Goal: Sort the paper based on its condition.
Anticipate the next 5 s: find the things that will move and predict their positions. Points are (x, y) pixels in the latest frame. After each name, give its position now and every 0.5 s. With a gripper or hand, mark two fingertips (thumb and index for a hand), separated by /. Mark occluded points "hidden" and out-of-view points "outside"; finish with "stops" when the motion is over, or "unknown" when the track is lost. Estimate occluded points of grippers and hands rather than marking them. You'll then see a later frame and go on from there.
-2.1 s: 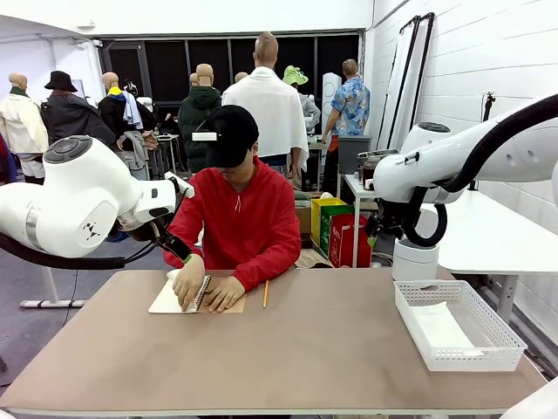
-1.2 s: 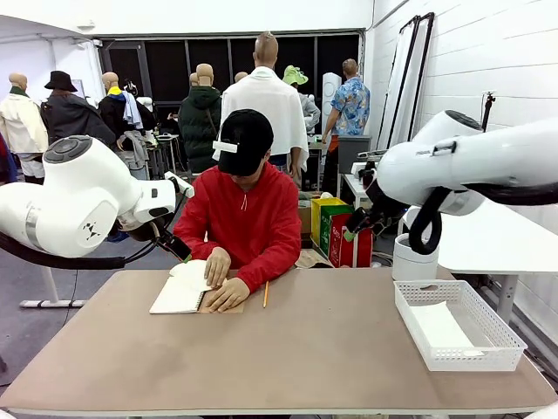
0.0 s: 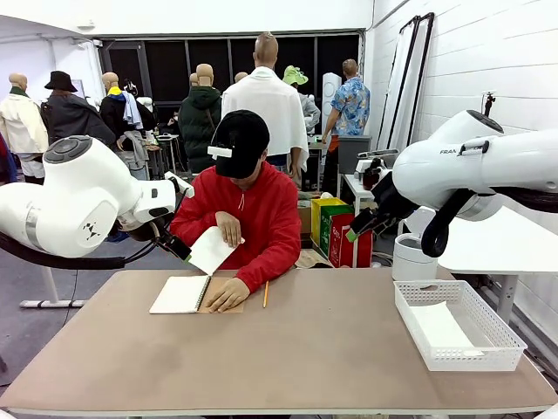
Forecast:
white paper sheet: (212, 250) (212, 251) (217, 253) (230, 243) (227, 240) (224, 236) (229, 228) (276, 228) (293, 231) (290, 234) (298, 240)
right gripper: (349, 239)/(358, 236) (349, 239)/(358, 236) (349, 239)/(358, 236) (349, 239)/(358, 236) (349, 239)/(358, 236) (349, 239)/(358, 236) (349, 239)/(358, 236) (349, 239)/(358, 236) (349, 239)/(358, 236) (347, 236)/(360, 236) (342, 222)/(368, 237)
hand on the left: (239, 240)/(235, 246) (222, 238)/(218, 243) (198, 257)/(194, 262) (196, 266)/(193, 271) (206, 258)/(202, 262) (215, 250)/(210, 253) (228, 238)/(223, 242) (235, 258)/(233, 269) stops
hand on the right: (213, 292)/(206, 306) (215, 271)/(209, 288) (230, 249)/(228, 263) (246, 261)/(250, 263) (245, 257)/(249, 256) (244, 254)/(247, 249) (238, 250)/(243, 245) (275, 238)/(278, 233) (290, 232)/(284, 238) (289, 235)/(282, 241) (294, 241)/(286, 248)

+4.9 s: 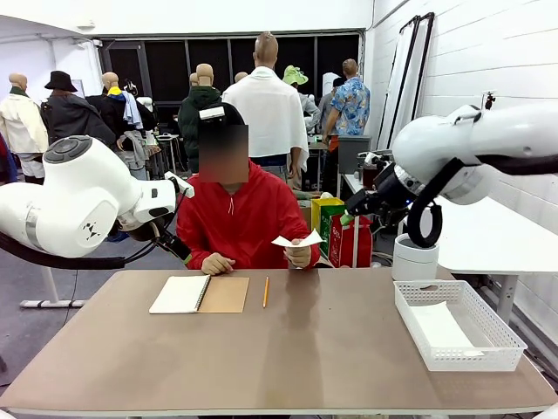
white paper sheet: (299, 240) (296, 239) (295, 238) (296, 237) (297, 237) (298, 236) (297, 236) (297, 237) (300, 236) (321, 239) (373, 257)
right gripper: (342, 223)/(368, 237) (342, 222)/(367, 240) (339, 221)/(364, 244) (332, 219)/(354, 247) (324, 218)/(342, 248) (317, 216)/(331, 249) (311, 223)/(323, 247) (309, 230)/(316, 241) (312, 231)/(314, 235) (333, 231)/(334, 233) (383, 248)/(384, 246)
hand on the right: (294, 241)/(286, 248) (292, 240)/(285, 246) (292, 240)/(285, 245) (292, 239)/(285, 244) (291, 239)/(286, 244) (290, 239)/(286, 244) (290, 240)/(285, 245) (290, 240)/(285, 245) (291, 238)/(284, 247) (285, 255)/(275, 263) (272, 284)/(263, 290)

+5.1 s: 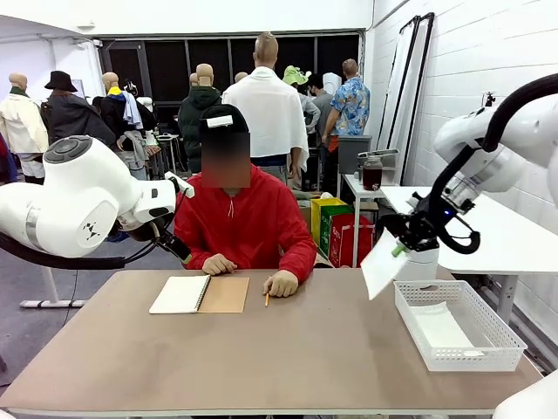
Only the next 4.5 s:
white paper sheet: (384, 264) (391, 267) (405, 275) (415, 287) (425, 300) (434, 311) (436, 317) (439, 323) stops
orange pencil: (268, 291) (242, 270) (222, 265) (203, 266) (184, 267) (170, 269) (180, 276) (190, 283) (195, 288) (194, 290)
right gripper: (393, 255)/(394, 252) (398, 259)/(399, 257) (412, 268)/(413, 265) (422, 280)/(424, 278) (432, 293)/(434, 290) (440, 303)/(444, 301) (438, 305)/(457, 305) (436, 306)/(469, 309) (435, 307)/(476, 311) (436, 307)/(477, 310)
hand on the left: (236, 265)/(233, 272) (235, 263)/(227, 270) (227, 263)/(220, 269) (213, 270)/(207, 276) (200, 277)/(195, 283) (190, 284)/(185, 290) (191, 287)/(187, 293) (193, 291)/(188, 296) (194, 294)/(189, 299) (194, 295)/(189, 301)
hand on the right: (270, 284)/(263, 292) (244, 264)/(237, 275) (228, 252)/(225, 259) (221, 262)/(219, 269) (214, 272)/(214, 279) (208, 280)/(209, 286) (208, 279)/(206, 287) (207, 279)/(204, 287) stops

